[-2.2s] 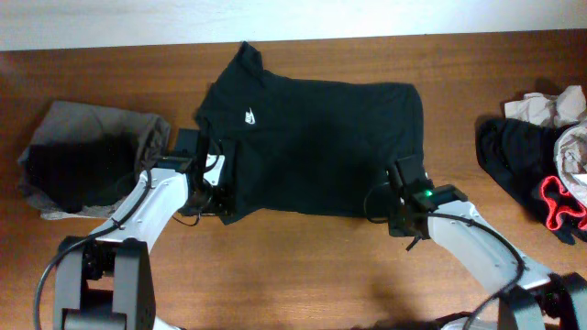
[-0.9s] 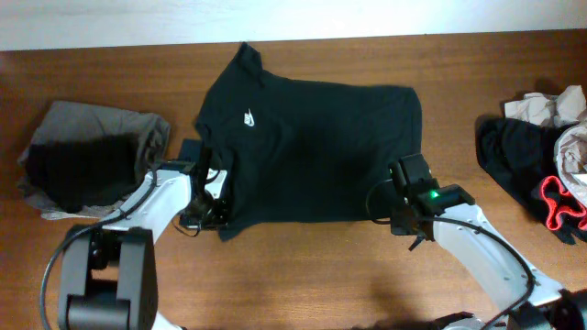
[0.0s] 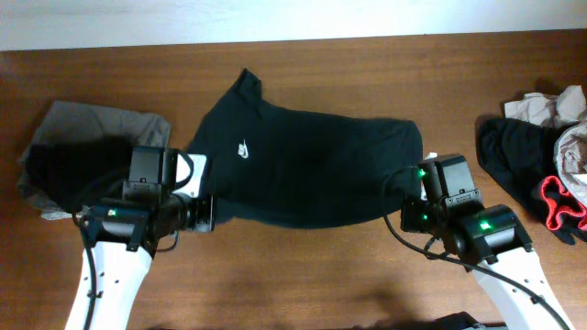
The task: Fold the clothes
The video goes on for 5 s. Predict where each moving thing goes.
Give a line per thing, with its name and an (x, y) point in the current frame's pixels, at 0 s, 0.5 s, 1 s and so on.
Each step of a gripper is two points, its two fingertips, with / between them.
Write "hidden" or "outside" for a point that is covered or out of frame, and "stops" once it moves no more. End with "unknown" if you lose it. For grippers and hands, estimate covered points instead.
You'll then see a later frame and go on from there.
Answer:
robot's left gripper: (210, 205)/(210, 205) (220, 186)/(220, 186) (220, 165)/(220, 165) (216, 166)/(218, 166) (186, 151)/(229, 159) (192, 92)/(237, 103) (219, 72)/(256, 83) (233, 77)/(260, 87) (242, 89)/(252, 92) (244, 91)/(244, 91) (249, 101)/(249, 101)
robot's right gripper: (416, 206)/(416, 206) (403, 190)/(404, 190) (408, 170)/(410, 170) (410, 173)/(413, 174) (398, 175)/(431, 178) (401, 125)/(437, 132) (402, 119)/(432, 130) (398, 125)/(428, 135) (400, 129)/(426, 138) (410, 117)/(440, 125) (398, 123)/(425, 131)

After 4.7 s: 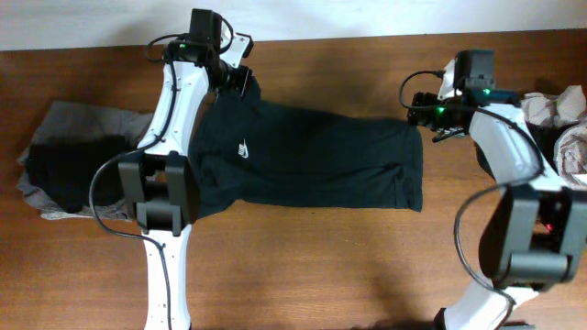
dark green T-shirt: (297, 157) (299, 159) (301, 162) (301, 166) (300, 169) (297, 179) (293, 189) (294, 193) stops
robot's left gripper: (246, 86)/(246, 86) (246, 108)/(246, 108) (238, 116)/(238, 116) (230, 121)/(230, 121) (226, 121)/(226, 121) (222, 127)/(222, 127) (221, 168)/(221, 168) (218, 179)/(218, 179) (213, 187)/(217, 188) (204, 176)/(214, 177) (208, 167)/(220, 168)
robot's right gripper: (409, 114)/(439, 122) (396, 119)/(422, 126) (402, 129)/(402, 129) (413, 131)/(413, 131) (414, 146)/(414, 146) (412, 153)/(412, 153) (396, 169)/(396, 169) (399, 188)/(400, 188) (393, 186)/(414, 189) (399, 171)/(432, 182) (393, 169)/(418, 177)

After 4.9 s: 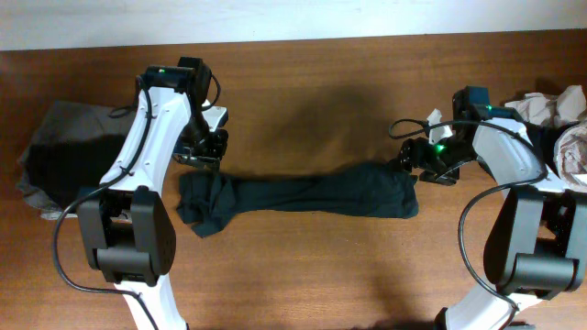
dark green T-shirt: (297, 195) (297, 195) (297, 195) (297, 195) (297, 195) (296, 194) (294, 194) (286, 188) (284, 186) (284, 186) (289, 185)
robot's left gripper: (206, 167)/(218, 169) (217, 174)/(218, 174) (168, 149)/(191, 154) (207, 188)/(231, 193) (217, 207)/(231, 209) (213, 210)/(227, 212) (219, 198)/(219, 198) (214, 143)/(214, 143) stops
robot's right gripper: (393, 169)/(420, 178) (388, 187)/(411, 194) (396, 185)/(433, 191) (388, 208)/(423, 221) (386, 206)/(420, 222) (386, 207)/(419, 223) (387, 209)/(420, 225) (385, 215)/(418, 231) (380, 201)/(407, 213) (387, 209)/(393, 211) (389, 175)/(389, 175)

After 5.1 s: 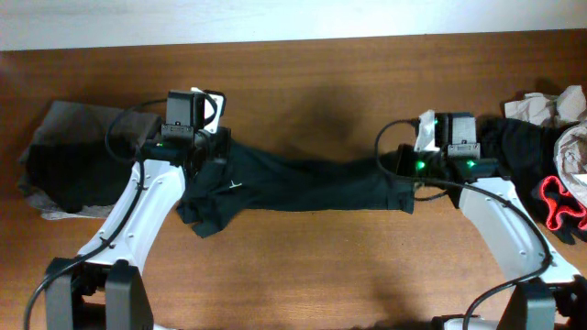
dark green T-shirt: (290, 184) (297, 175) (296, 168) (293, 161) stops
robot's left gripper: (215, 136)/(215, 136) (218, 126)/(218, 126) (216, 121)/(216, 121) (210, 116)/(210, 116) (181, 122)/(223, 123) (198, 158)/(218, 158) (214, 183)/(215, 183) (192, 170)/(219, 175) (201, 225)/(225, 224) (208, 227)/(223, 225) (216, 228)/(216, 228)
robot's right gripper: (393, 160)/(393, 160) (409, 127)/(409, 127) (403, 112)/(403, 112) (403, 112)/(403, 112) (387, 126)/(423, 133) (381, 158)/(402, 164) (381, 172)/(389, 175) (395, 176)/(410, 180) (396, 179)/(413, 183) stops

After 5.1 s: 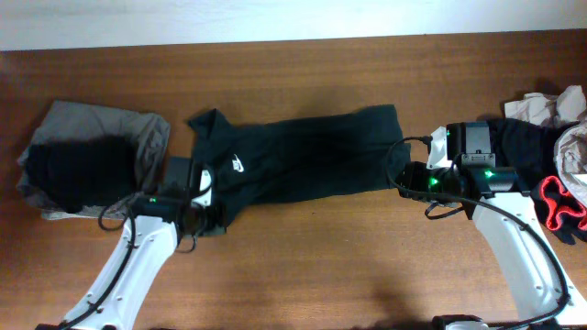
robot's left gripper: (216, 221)/(216, 221) (209, 169)/(209, 169) (205, 162)/(205, 162) (175, 154)/(203, 151) (193, 183)/(212, 181) (205, 175)/(220, 174) (223, 160)/(223, 160) (200, 153)/(216, 152) (221, 171)/(222, 171) (236, 167)/(236, 167) (231, 130)/(231, 131)

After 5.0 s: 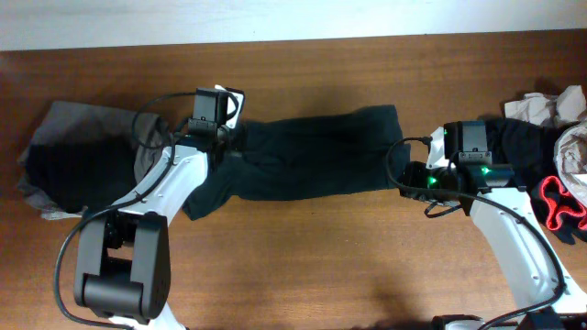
robot's left gripper: (231, 130)/(231, 131) (233, 170)/(233, 170) (236, 169)/(236, 169) (234, 145)/(234, 145) (229, 147)/(229, 147) (219, 173)/(219, 173) (214, 181)/(214, 181) (213, 182)/(213, 182) (203, 176)/(215, 177) (200, 121)/(229, 124) (205, 97)/(232, 101)
robot's right gripper: (399, 182)/(417, 187) (399, 183)/(417, 188) (399, 183)/(418, 188) (399, 183)/(418, 188) (400, 185)/(417, 190) (391, 179)/(392, 179) (395, 186)/(395, 186) (425, 217)/(425, 217) (428, 192)/(430, 193) (399, 179)/(409, 182) (388, 181)/(413, 188)

